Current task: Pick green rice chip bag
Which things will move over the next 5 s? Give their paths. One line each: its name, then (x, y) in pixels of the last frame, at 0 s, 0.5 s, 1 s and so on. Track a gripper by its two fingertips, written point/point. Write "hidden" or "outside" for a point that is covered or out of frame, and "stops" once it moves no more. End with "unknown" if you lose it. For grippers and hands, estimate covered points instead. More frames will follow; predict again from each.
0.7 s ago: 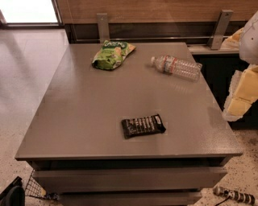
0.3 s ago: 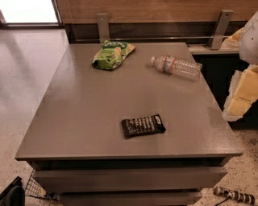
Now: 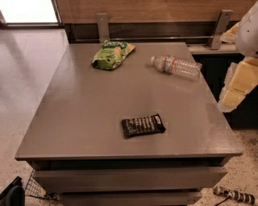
robot gripper with yellow fingers: (224, 108)/(221, 39) (182, 79)/(198, 22) (150, 60)/(179, 18) (130, 48)/(166, 18) (127, 44)/(165, 16) (123, 42)/(161, 19) (113, 41)/(153, 28) (102, 40)/(144, 36) (96, 45)/(138, 46) (93, 51)/(134, 54) (95, 54)/(134, 56)

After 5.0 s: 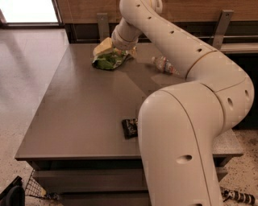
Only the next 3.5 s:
green rice chip bag: (112, 55) (111, 55) (110, 54) (110, 54) (110, 54) (111, 51) (111, 40) (111, 33)
robot gripper with yellow fingers: (95, 54)/(134, 56) (97, 55)/(130, 56) (100, 56)/(125, 55) (100, 56)/(125, 55) (100, 56)/(125, 55) (100, 53)/(125, 51) (103, 43)/(125, 39) (105, 36)/(125, 32)

